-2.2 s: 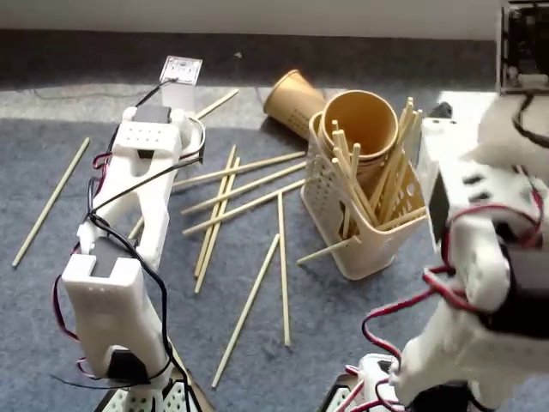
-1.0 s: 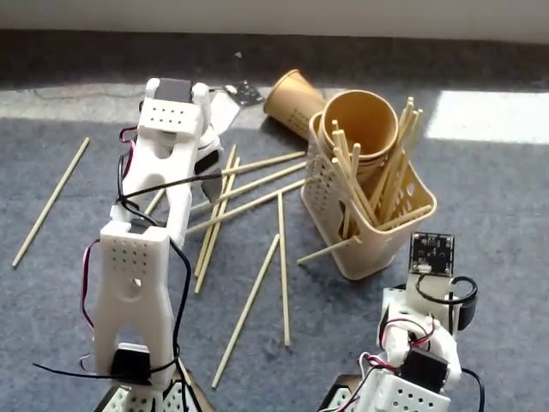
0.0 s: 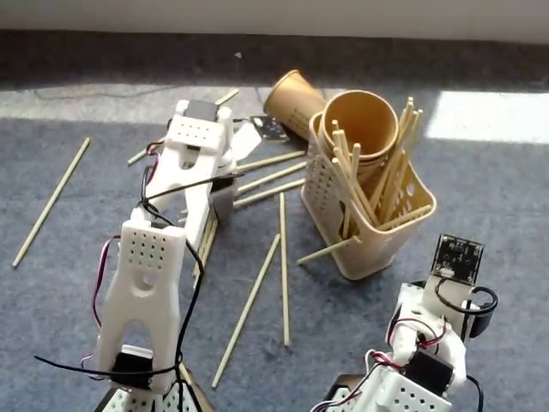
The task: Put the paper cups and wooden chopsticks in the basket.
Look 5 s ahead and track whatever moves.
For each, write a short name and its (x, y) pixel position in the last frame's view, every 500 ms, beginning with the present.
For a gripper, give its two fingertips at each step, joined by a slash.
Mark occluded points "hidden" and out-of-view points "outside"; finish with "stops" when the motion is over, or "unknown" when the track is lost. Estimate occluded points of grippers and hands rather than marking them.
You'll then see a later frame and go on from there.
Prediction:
wooden chopstick: (169, 182) (155, 187) (144, 191) stops
wooden chopstick: (238, 169) (232, 151) (220, 158) (213, 191) stops
wooden chopstick: (244, 189) (202, 155) (193, 101) (270, 42) (395, 50) (479, 99) (484, 124) (510, 188) (515, 191) stops
wooden chopstick: (243, 203) (199, 163) (167, 137) hidden (212, 233) stops
wooden chopstick: (214, 210) (200, 150) (202, 83) (267, 37) (395, 43) (466, 85) (431, 117) (411, 157) stops
wooden chopstick: (215, 224) (194, 163) (195, 96) (268, 42) (399, 48) (472, 88) (416, 133) (326, 244) stops
left gripper: (202, 187)/(225, 218) (185, 154)/(195, 167) (188, 101)/(194, 105) (265, 42)/(273, 45) (394, 49)/(403, 54) (457, 103)/(465, 110) (426, 113)/(437, 122) (376, 79)/(402, 95) (240, 44)/(278, 55) (145, 108)/(183, 127) (167, 198)/(197, 241)
right gripper: (427, 299)/(438, 302) (426, 298)/(437, 302) (425, 298)/(436, 301) (425, 298)/(436, 301) (425, 298)/(436, 301) (425, 298)/(436, 301) (425, 298)/(436, 301) (426, 298)/(437, 302) (457, 287)/(468, 292) (494, 282)/(504, 288) (474, 306)/(484, 312)

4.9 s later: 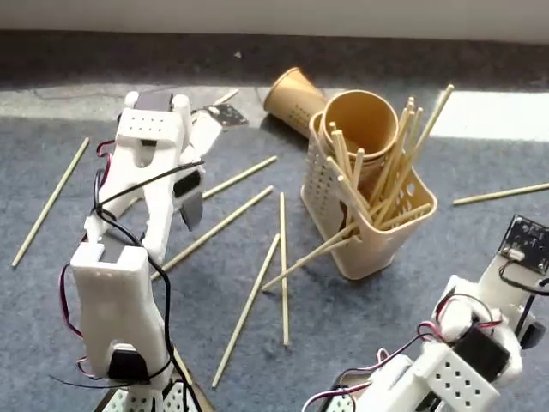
wooden chopstick: (212, 191) (212, 191) (212, 191) (211, 191) (211, 191) hidden hidden (448, 70) (421, 149) (433, 167) (437, 170)
wooden chopstick: (212, 233) (211, 231) (198, 212) (195, 205) (195, 205) hidden hidden (451, 73) (338, 233) (326, 248) (324, 250)
left gripper: (159, 187)/(191, 230) (188, 227)/(215, 272) (189, 208)/(203, 228) (169, 176)/(198, 202) (181, 188)/(200, 213) (248, 101)/(265, 115) (320, 6)/(333, 9) (434, 67)/(445, 74) (439, 79)/(458, 88) (248, 38)/(275, 45) (147, 119)/(173, 137)
right gripper: (479, 305)/(489, 311) (461, 310)/(471, 316) (458, 312)/(468, 318) (458, 312)/(468, 318) (458, 312)/(468, 318) (457, 312)/(468, 318) (456, 312)/(467, 318) stops

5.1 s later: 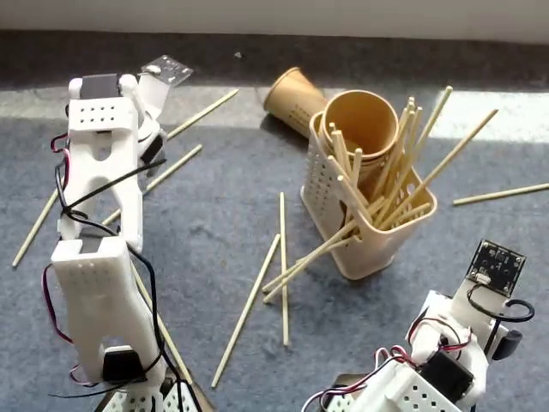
wooden chopstick: (51, 202) (51, 202) (51, 202) (51, 202) (51, 202) (51, 202) (51, 202) (51, 202) hidden (48, 201) (73, 142)
wooden chopstick: (144, 191) (144, 191) (136, 101) (386, 34) (455, 62) (410, 156) (415, 157) stops
wooden chopstick: (437, 170) (437, 170) (437, 170) (437, 170) (437, 170) (427, 162) stops
left gripper: (130, 153)/(154, 174) (142, 189)/(166, 214) (133, 101)/(139, 105) (397, 26)/(407, 31) (456, 57)/(467, 62) (431, 75)/(473, 91) (230, 75)/(278, 87) (199, 189)/(231, 219) (63, 169)/(96, 185) (36, 196)/(54, 210) (75, 130)/(81, 135)

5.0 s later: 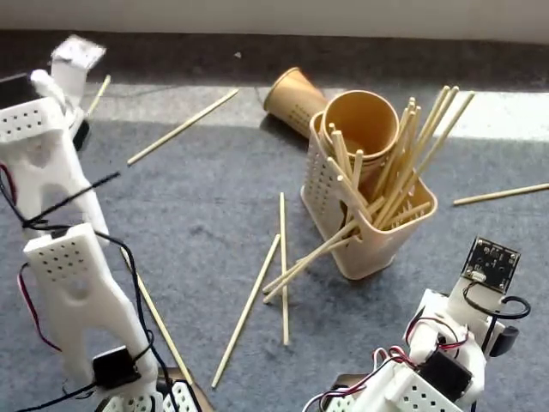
wooden chopstick: (73, 142) (362, 69) (463, 70) (362, 230) (338, 256) (314, 282) (310, 287) stops
wooden chopstick: (183, 127) (183, 127) (183, 127) (183, 127) (178, 125) (173, 124) hidden (450, 72) (458, 70) (471, 68) (451, 103)
left gripper: (75, 130)/(81, 135) (367, 82)/(376, 87) (455, 84)/(463, 89) (367, 41)/(401, 56) (271, 85)/(293, 95) (175, 129)/(184, 135) (162, 79)/(169, 83) (332, 60)/(341, 65) (450, 76)/(459, 82) (462, 76)/(471, 82) (434, 73)/(457, 86)

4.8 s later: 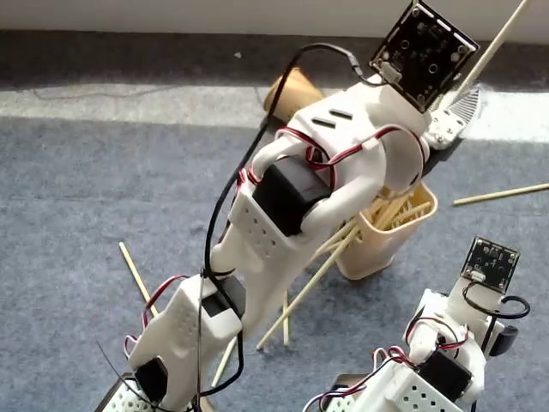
wooden chopstick: (310, 287) (310, 287) (310, 287) (310, 287) (310, 287) (310, 287) (306, 276) (262, 213) (172, 106) stops
wooden chopstick: (474, 74) (417, 146) (417, 146) (417, 146) (417, 146) (417, 146) (418, 146) (420, 147) stops
wooden chopstick: (324, 250) (324, 250) (324, 250) (324, 250) (324, 250) (324, 250) (319, 249) (276, 243) (190, 233) stops
wooden chopstick: (324, 245) (324, 245) (324, 245) (324, 245) (324, 245) (324, 245) (321, 243) (317, 238) (316, 233) stops
wooden chopstick: (246, 310) (246, 310) (246, 310) (246, 310) (246, 310) (246, 310) (246, 310) hidden hidden hidden (210, 264)
left gripper: (459, 76)/(479, 88) (396, 70)/(422, 83) (197, 156)/(226, 179) (232, 191)/(263, 213) (266, 226)/(300, 248) (293, 236)/(326, 262) (301, 245)/(323, 266) (263, 248)/(270, 256) (201, 230)/(208, 239) (237, 235)/(247, 251) (273, 240)/(287, 264)
right gripper: (449, 308)/(460, 313) (449, 308)/(460, 313) (461, 319)/(472, 326) (476, 352)/(483, 360) (490, 384)/(494, 394) (493, 392)/(497, 402) (493, 393)/(497, 403) (493, 393)/(497, 403) (493, 392)/(496, 402) (487, 376)/(493, 386) (482, 360)/(489, 370)

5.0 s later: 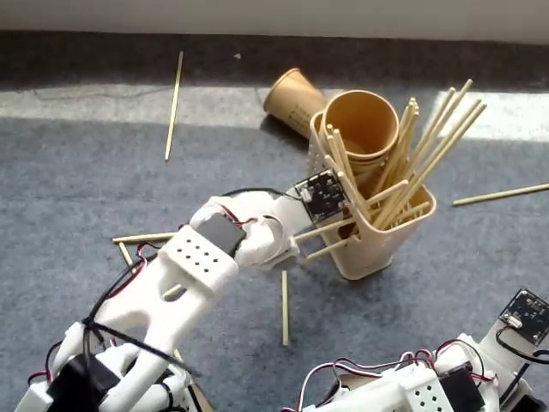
wooden chopstick: (422, 148) (425, 150) (397, 161) (359, 161) stops
wooden chopstick: (427, 163) (427, 163) (413, 170) (352, 165) stops
wooden chopstick: (432, 167) (432, 167) (420, 165) (360, 168) stops
wooden chopstick: (190, 233) (190, 233) (184, 219) stops
wooden chopstick: (414, 157) (416, 158) (379, 156) (350, 161) stops
wooden chopstick: (316, 233) (316, 233) (253, 213) (214, 227) (176, 225) (161, 217) (161, 217) (158, 212) (152, 202) (160, 160) (202, 65)
wooden chopstick: (210, 264) (214, 262) (178, 213) (150, 192) (150, 192) (150, 192) (150, 192) (150, 192) (151, 188) (160, 157) (201, 62)
wooden chopstick: (284, 269) (284, 269) (267, 269) stops
wooden chopstick: (364, 235) (364, 235) (335, 220) (314, 212) stops
beige plastic basket: (365, 199) (365, 199) (347, 191) (330, 191) stops
stack of brown paper cups: (358, 139) (358, 139) (353, 124) (342, 129) stops
left gripper: (273, 240)/(287, 264) (290, 236)/(300, 256) (238, 220)/(244, 228) (190, 230)/(194, 239) (148, 223)/(153, 235) (130, 219)/(152, 246) (129, 191)/(155, 218) (137, 185)/(171, 221) (145, 178)/(164, 204) (166, 148)/(174, 155) (199, 58)/(207, 63)

